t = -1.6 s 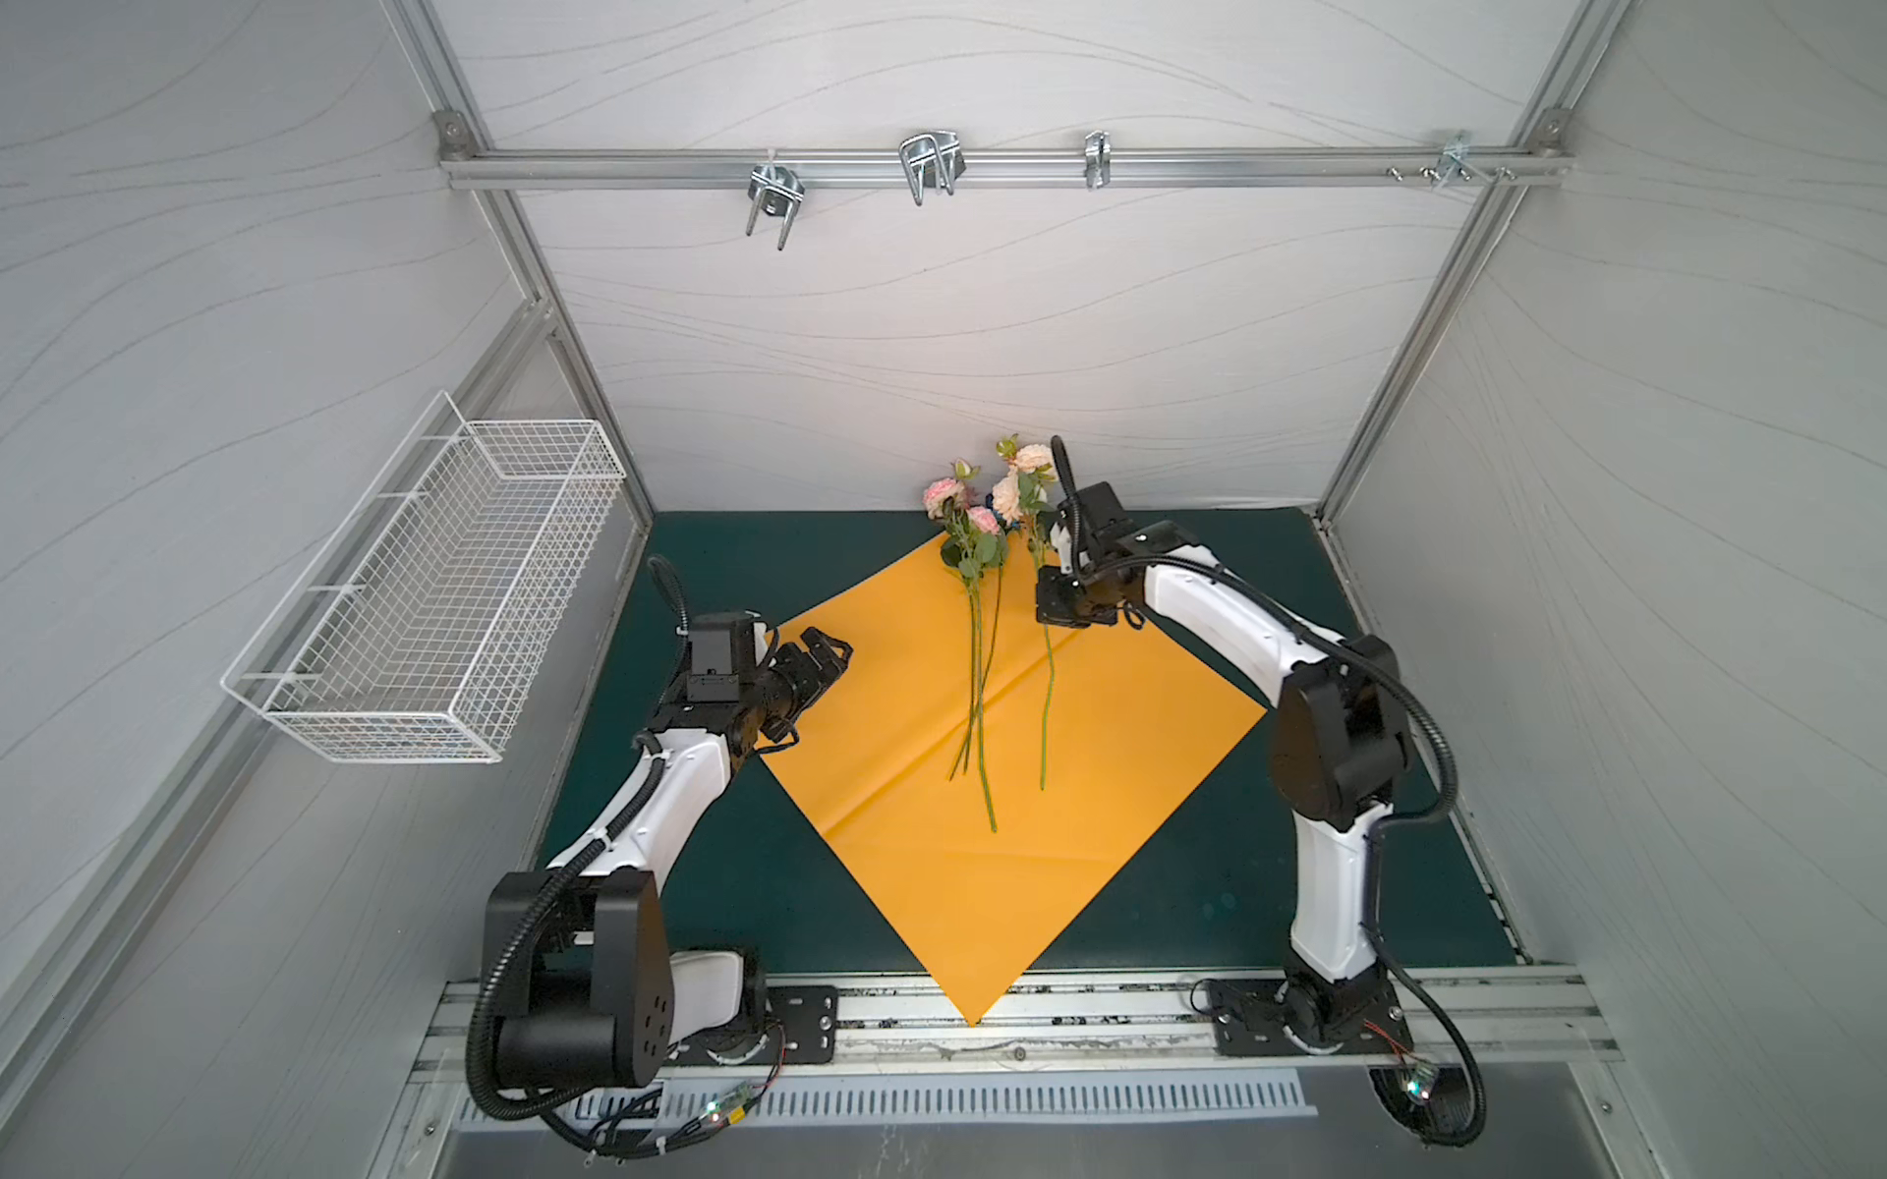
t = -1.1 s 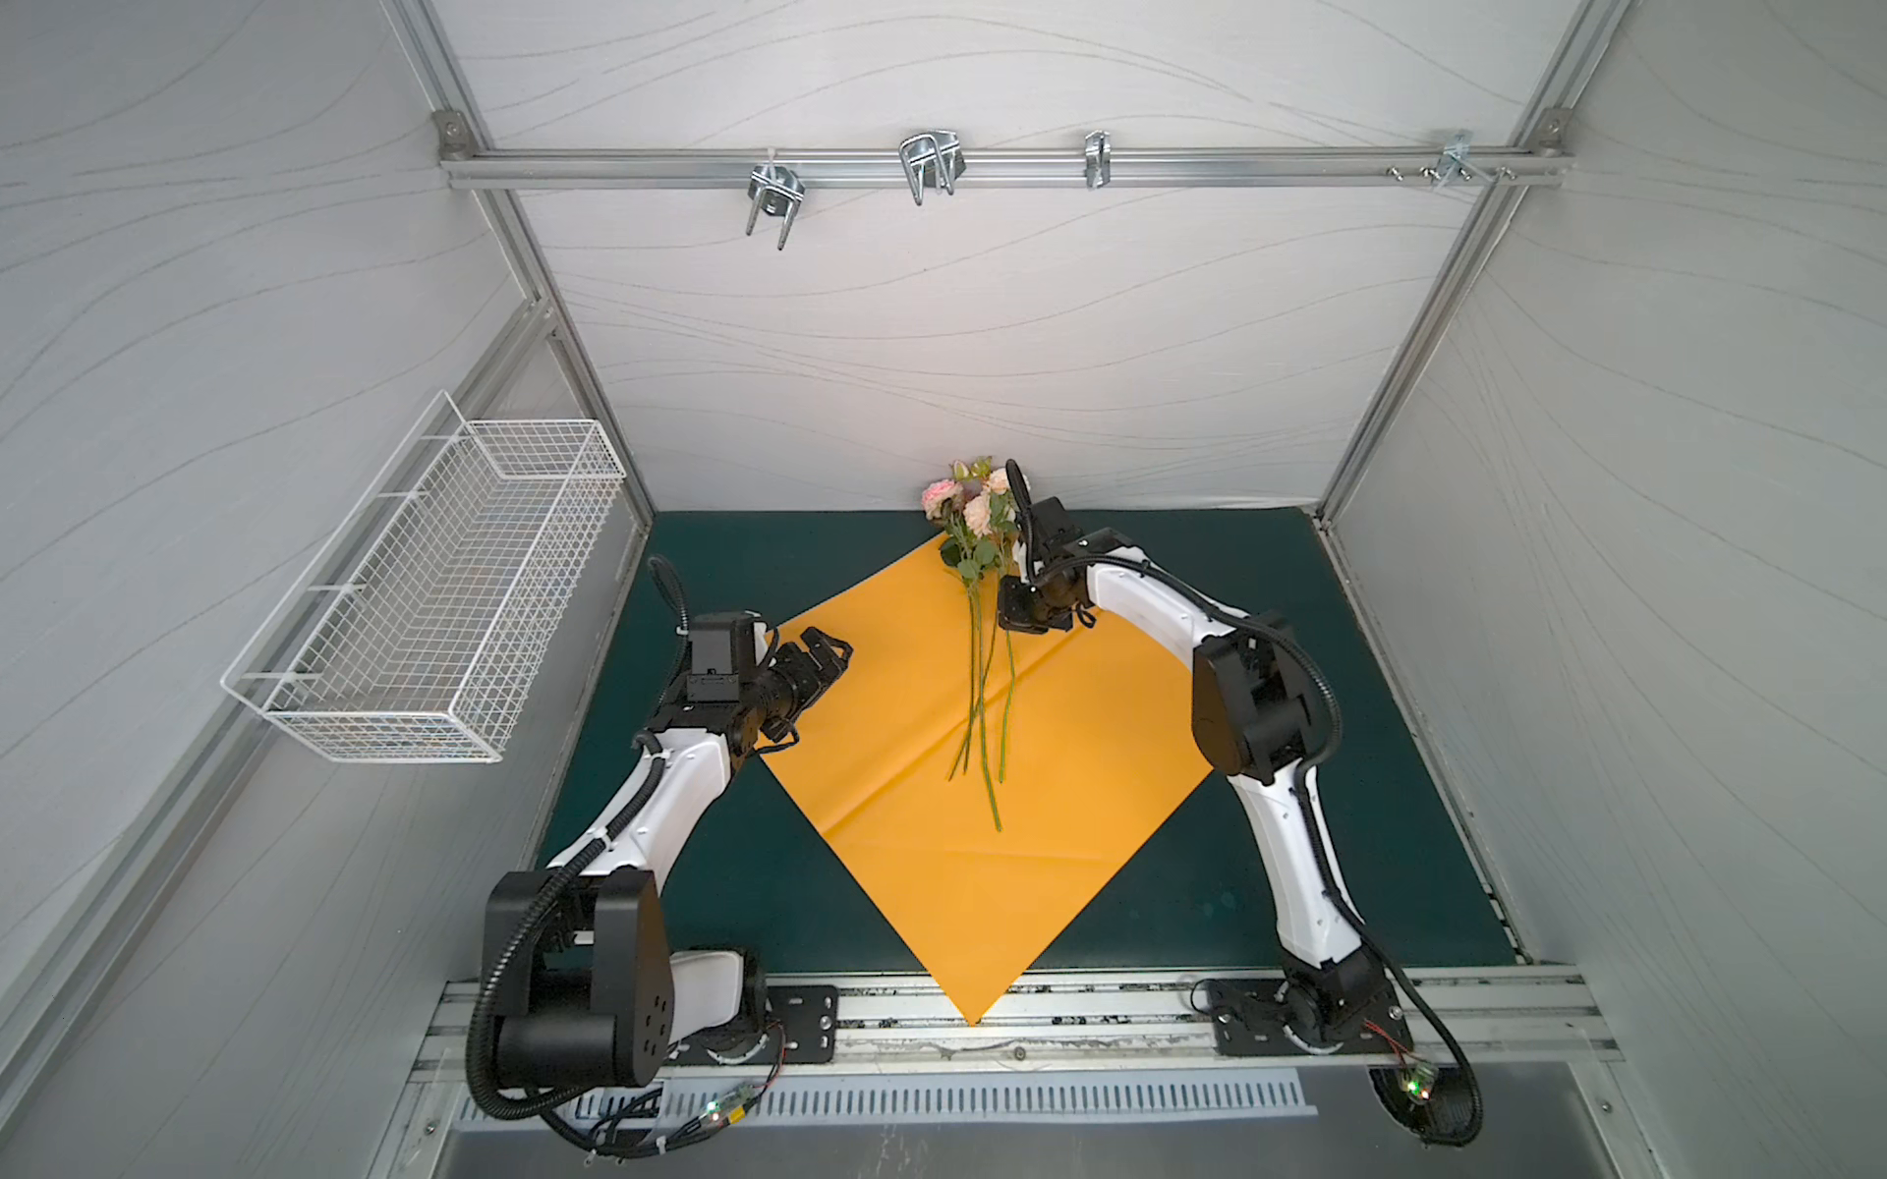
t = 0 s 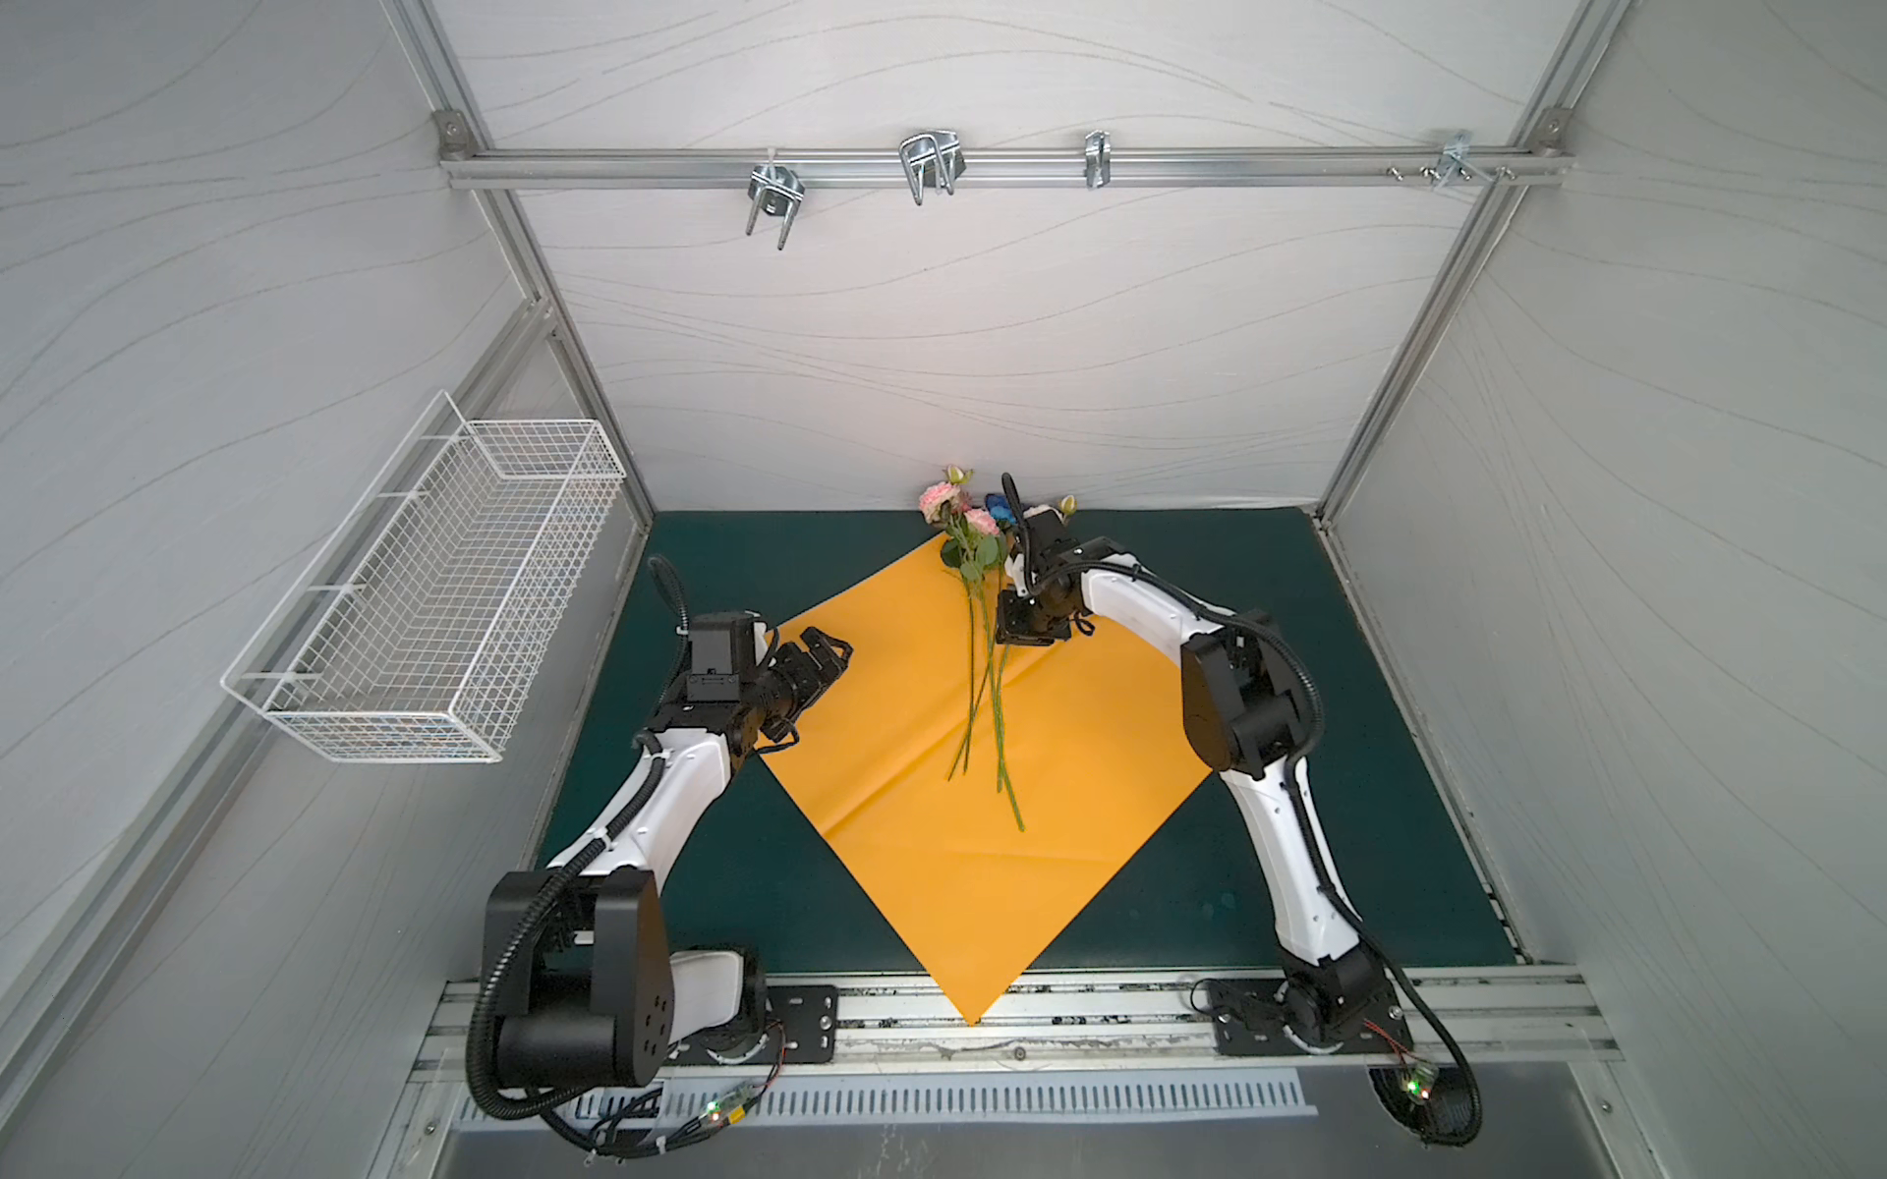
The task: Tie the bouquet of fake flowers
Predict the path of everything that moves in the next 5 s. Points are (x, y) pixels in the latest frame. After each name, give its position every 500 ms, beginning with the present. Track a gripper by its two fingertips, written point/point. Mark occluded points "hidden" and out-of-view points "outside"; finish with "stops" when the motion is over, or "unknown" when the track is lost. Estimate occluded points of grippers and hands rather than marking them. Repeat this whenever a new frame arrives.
robot's left gripper: (807, 696)/(849, 649) (807, 696)/(849, 649) (833, 687)/(875, 647) (910, 623)/(949, 599) (931, 608)/(962, 591) (942, 605)/(969, 591) (943, 606)/(969, 592) (944, 606)/(968, 594) (948, 592)/(971, 581) (945, 596)/(972, 582) (891, 608)/(933, 589)
robot's right gripper: (998, 638)/(1011, 639) (989, 636)/(995, 636) (980, 645)/(996, 649) (1015, 655)/(1032, 658) (1015, 699)/(1034, 702) (987, 697)/(1001, 701) (1014, 700)/(1035, 702) (996, 717)/(1020, 722) (955, 716)/(977, 721) stops

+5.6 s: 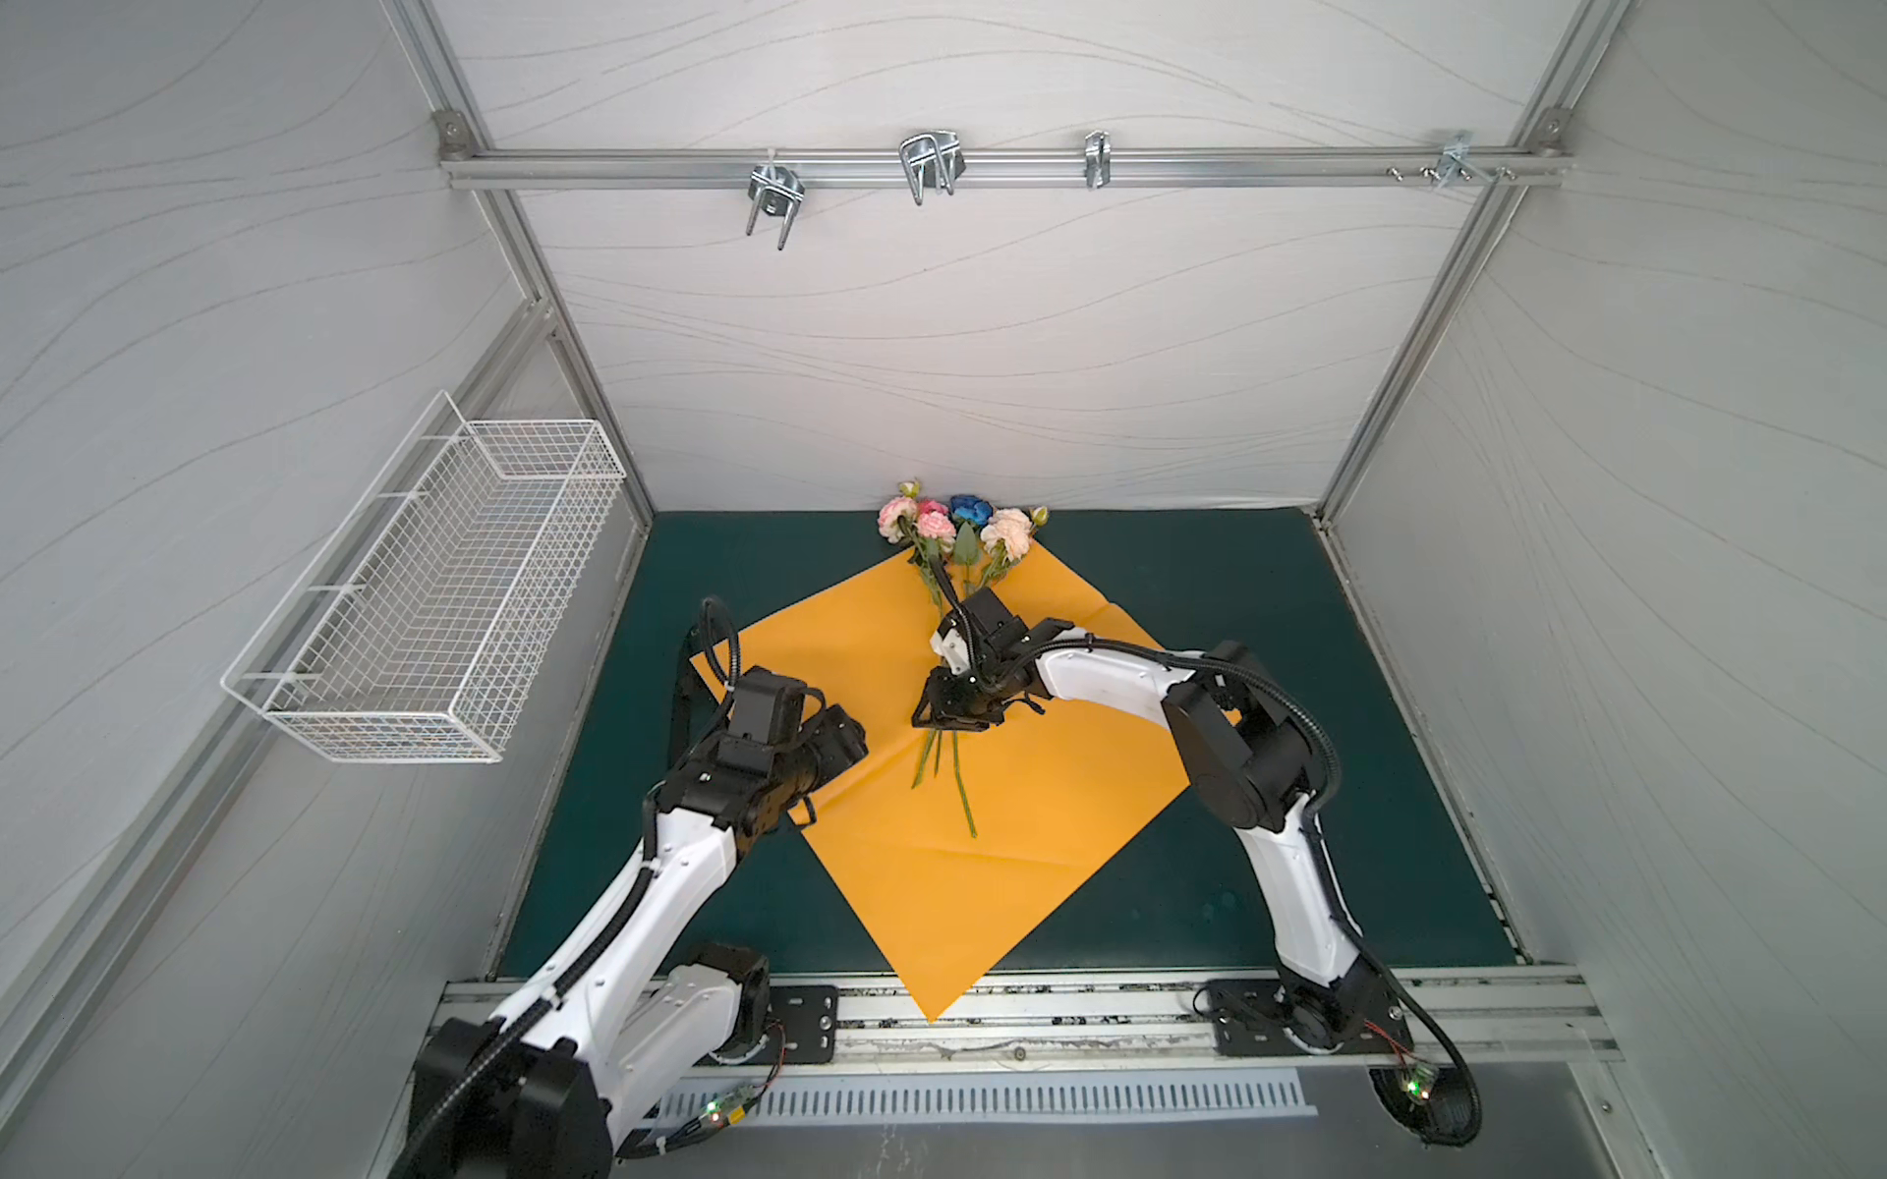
robot's left gripper: (812, 763)/(859, 730) (809, 827)/(854, 788) (824, 877)/(866, 833) (876, 880)/(912, 840) (882, 880)/(914, 839) (884, 879)/(916, 838) (887, 877)/(919, 836) (892, 863)/(923, 822) (884, 854)/(920, 817) (871, 801)/(917, 786) (891, 805)/(929, 805)
robot's right gripper: (913, 722)/(934, 725) (934, 739)/(956, 742) (977, 892)/(1007, 861) (1020, 883)/(1058, 848) (1017, 887)/(1055, 850) (982, 1000)/(1012, 910) (977, 1017)/(1000, 924) (985, 971)/(1008, 907) (1000, 897)/(1008, 880) (999, 858)/(1000, 855) (990, 823)/(991, 822)

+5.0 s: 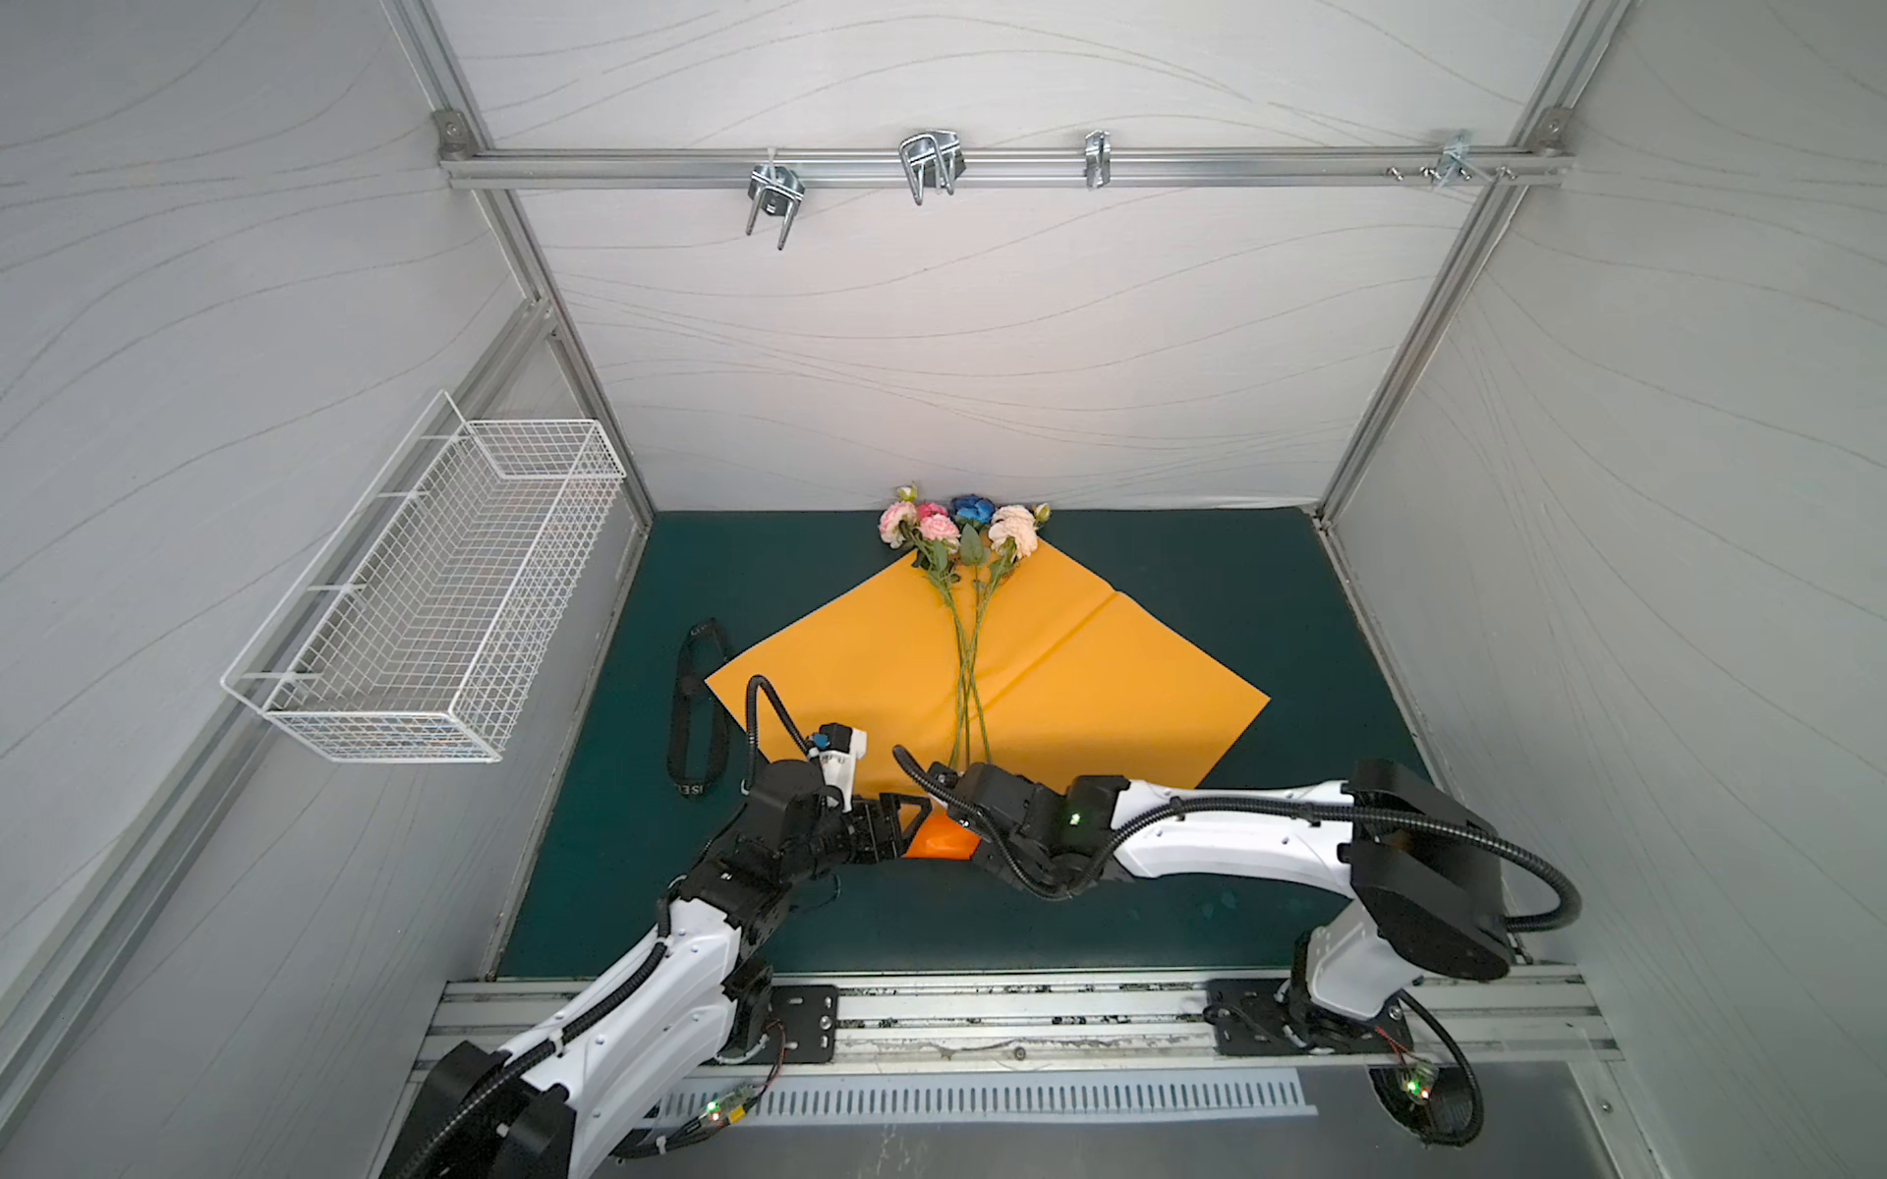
robot's left gripper: (891, 805)/(929, 805) (901, 796)/(938, 802) (904, 776)/(944, 786) (898, 775)/(941, 787) (912, 770)/(942, 779) (933, 771)/(934, 771) (940, 761)/(941, 761) (938, 759)/(938, 759) (938, 772)/(938, 772) (925, 761)/(951, 759) (939, 804)/(960, 803)
robot's right gripper: (990, 823)/(991, 822) (981, 803)/(981, 803) (985, 790)/(986, 789) (978, 780)/(978, 779) (981, 776)/(983, 775) (979, 786)/(994, 767) (1012, 776)/(1045, 753) (1050, 814)/(1078, 800) (1040, 826)/(1063, 814) stops

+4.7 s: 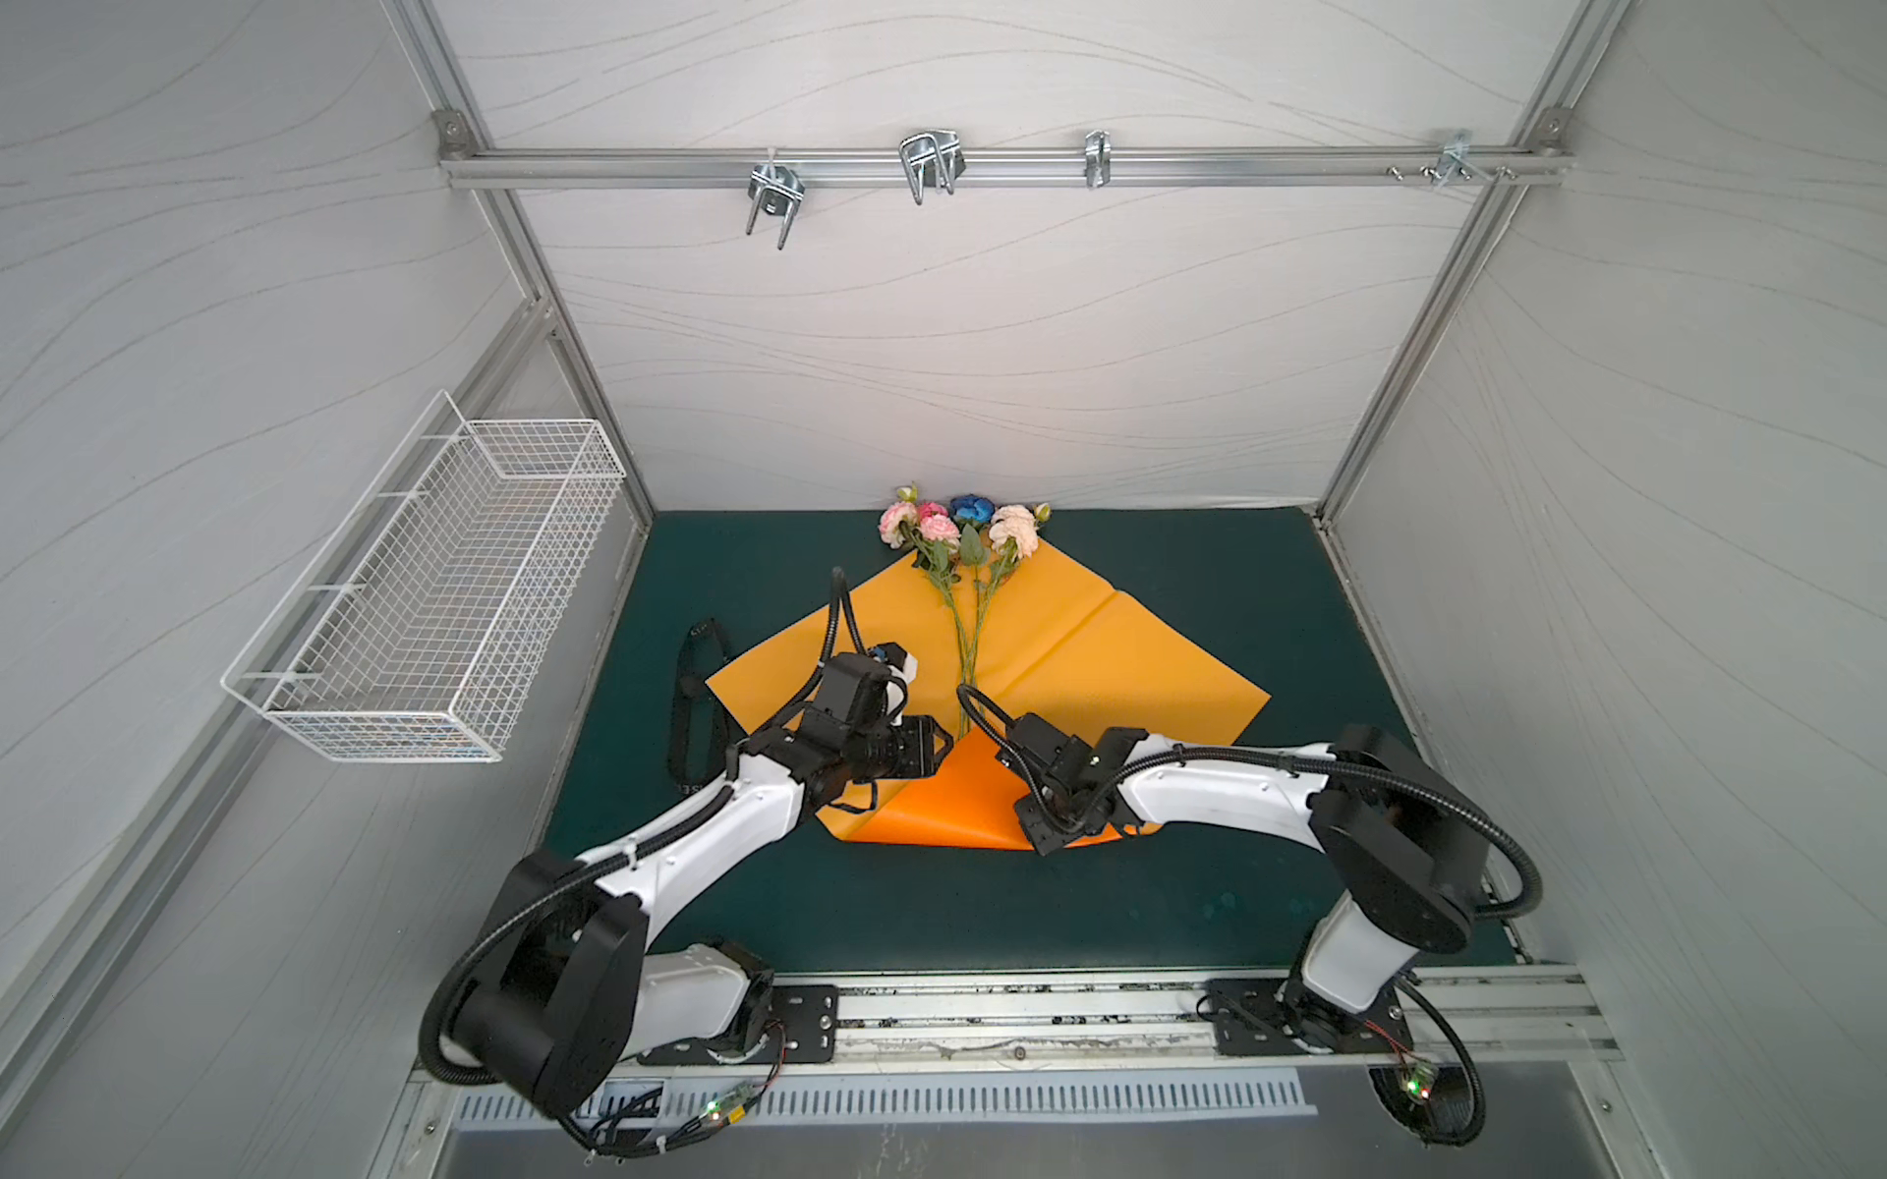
robot's left gripper: (925, 745)/(952, 744) (941, 840)/(959, 839) (937, 829)/(953, 827) (930, 833)/(943, 831) (930, 834)/(943, 831) (927, 838)/(940, 835) (925, 840)/(938, 837) (876, 847)/(890, 842) (812, 842)/(830, 831) (746, 792)/(798, 741) (773, 733)/(800, 700)
robot's right gripper: (1035, 827)/(1057, 816) (1035, 826)/(1056, 815) (1035, 825)/(1057, 815) (1071, 836)/(1094, 826) (1127, 847)/(1152, 841) (1088, 801)/(1113, 792) (1021, 817)/(1041, 809) stops

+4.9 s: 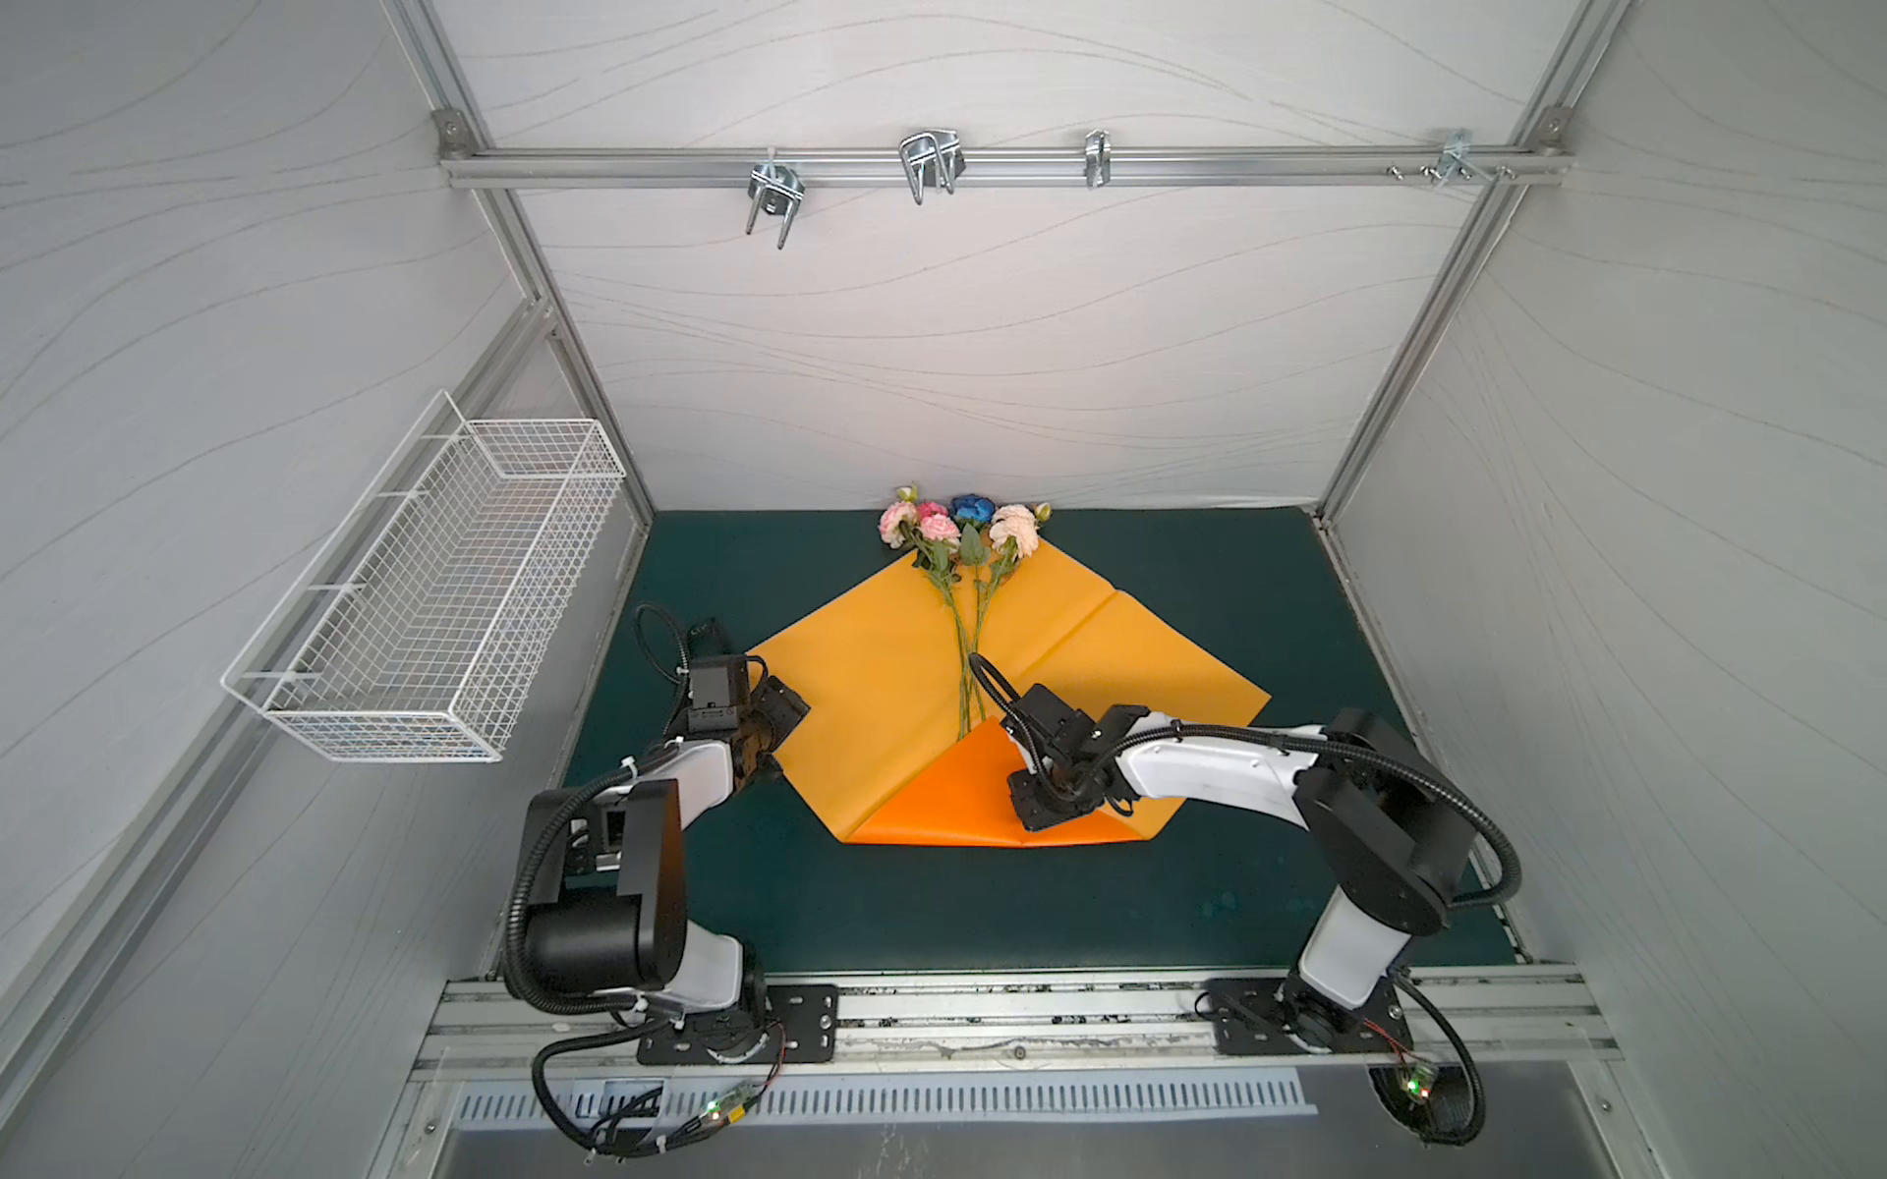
orange wrapping paper: (988, 702) (995, 700) (1008, 696) (1004, 696) (1000, 696) (1000, 696) (1003, 694) (1020, 691) (1036, 695) (1052, 699) (1060, 702)
robot's left gripper: (765, 737)/(798, 699) (785, 707)/(786, 706) (817, 669)/(818, 669) (823, 666)/(823, 666) (817, 677)/(817, 677) (815, 680)/(816, 680) (816, 675)/(816, 674) (851, 636)/(851, 636) (885, 618)/(886, 617) (942, 620)/(943, 620) (976, 608)/(976, 608)
robot's right gripper: (1019, 816)/(1037, 810) (1018, 811)/(1036, 805) (1002, 801)/(1019, 795) (968, 796)/(984, 790) (950, 812)/(961, 807) (936, 843)/(947, 834) (947, 823)/(957, 817) (951, 821)/(960, 815) (968, 807)/(977, 804) (982, 806)/(991, 804) (1006, 796)/(1014, 794)

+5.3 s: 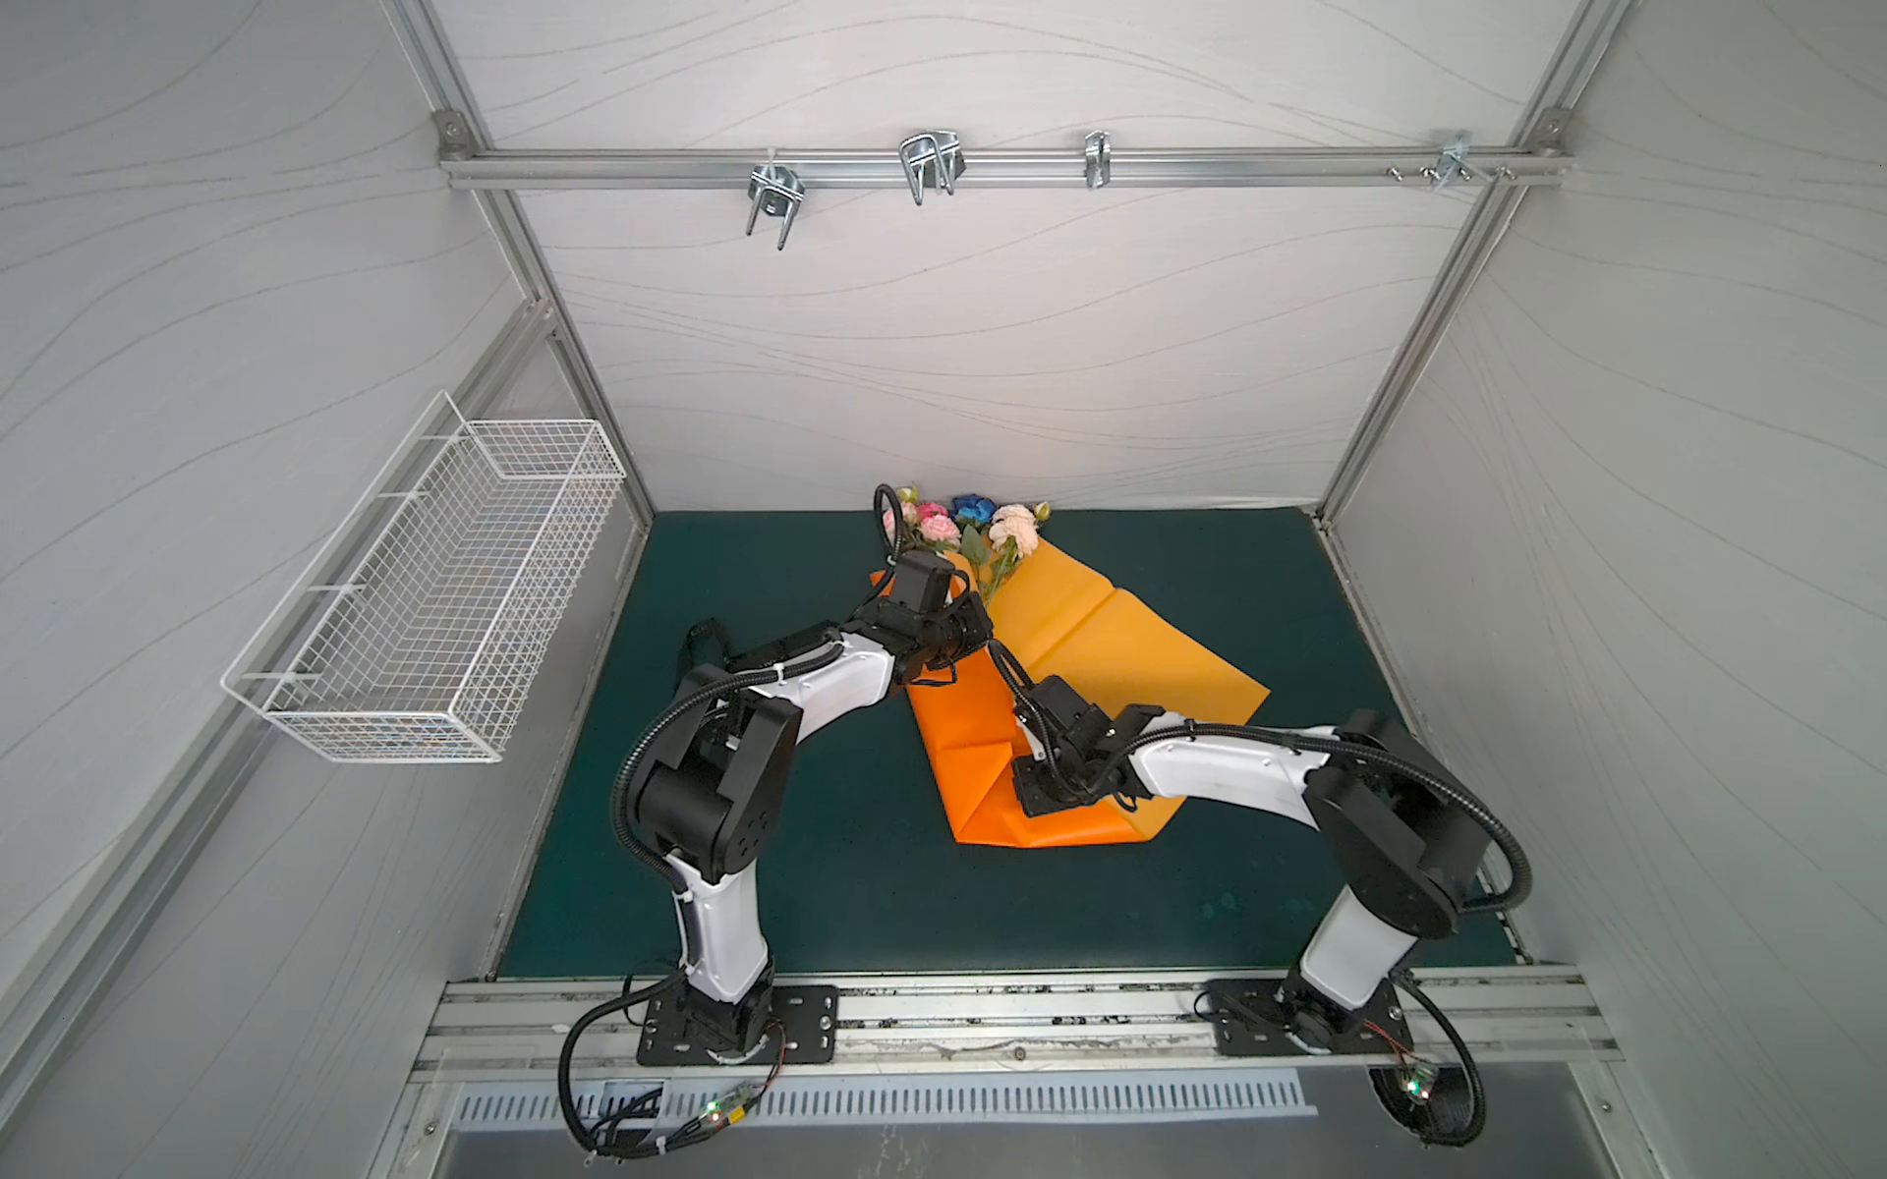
robot's left gripper: (992, 624)/(993, 624) (1011, 639)/(1011, 639) (1026, 663)/(1026, 663) (1034, 671)/(1034, 670) (1047, 675)/(1047, 675) (1038, 679)/(1056, 670) (960, 630)/(993, 615) (911, 671)/(951, 659) (896, 675)/(928, 666) (896, 677)/(918, 671) (938, 728)/(945, 726)

